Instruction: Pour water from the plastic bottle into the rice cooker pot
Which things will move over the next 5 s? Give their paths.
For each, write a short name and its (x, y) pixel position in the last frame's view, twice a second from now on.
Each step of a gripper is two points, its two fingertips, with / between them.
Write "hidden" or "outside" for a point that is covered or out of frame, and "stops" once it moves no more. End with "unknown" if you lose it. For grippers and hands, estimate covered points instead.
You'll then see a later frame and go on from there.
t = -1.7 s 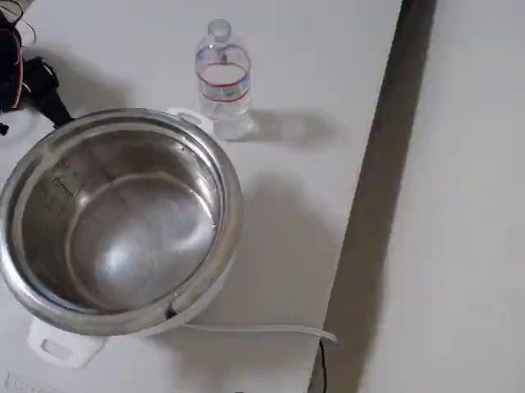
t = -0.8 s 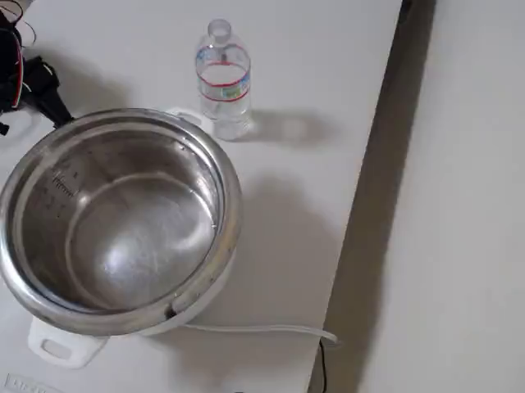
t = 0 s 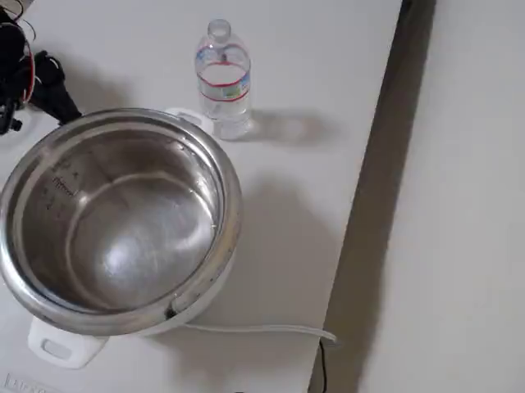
clear plastic water bottle: (225, 86) (225, 86) (225, 86) (226, 88) (233, 100) (235, 84) (229, 55) (196, 53) (161, 61) (146, 70) (138, 75)
black robot gripper: (72, 126)/(80, 120) (117, 119)/(121, 95) (162, 113)/(163, 69) (204, 111)/(202, 55) (232, 128)/(235, 89) (246, 114)/(248, 83) (246, 76)/(243, 57) (226, 34)/(214, 59) (201, 32)/(175, 47) (181, 37)/(157, 43) (171, 47)/(151, 48)

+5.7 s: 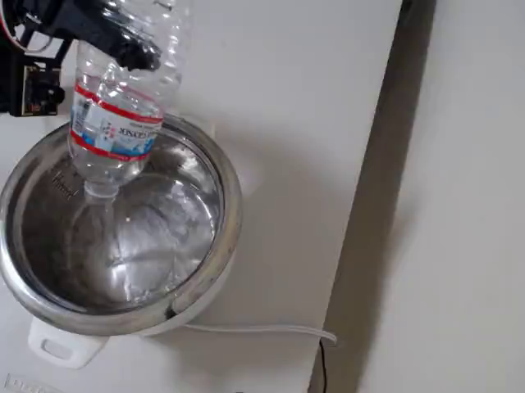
clear plastic water bottle: (127, 82) (123, 84) (120, 86) (116, 90) (113, 95) (135, 75) (173, 38) (212, 2) (219, 4) (225, 30) (232, 73)
black robot gripper: (157, 61)/(142, 56) (154, 63)/(139, 58) (150, 65)/(135, 60) (148, 67)/(134, 61) (146, 69)/(133, 62) outside outside outside (236, 2)/(230, 0) (240, 39)/(236, 28) (246, 101)/(246, 73)

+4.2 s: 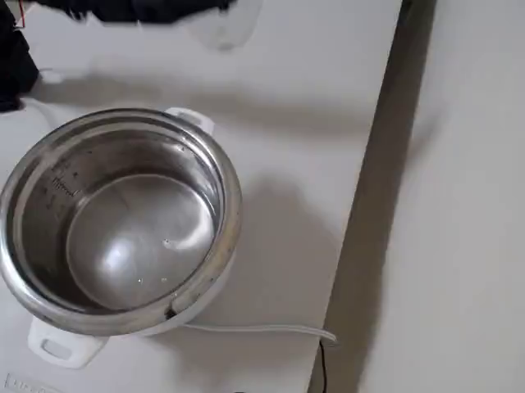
clear plastic water bottle: (221, 5) (228, 47) (236, 83) (248, 94) (253, 98) stops
black robot gripper: (236, 2)/(230, 0) (242, 64)/(240, 46) (249, 118)/(250, 84) (258, 138)/(259, 93) (245, 136)/(248, 84) (217, 118)/(222, 64) (171, 98)/(185, 31) (126, 103)/(135, 66) (81, 108)/(86, 100) (79, 114)/(85, 107) (78, 117)/(84, 111)

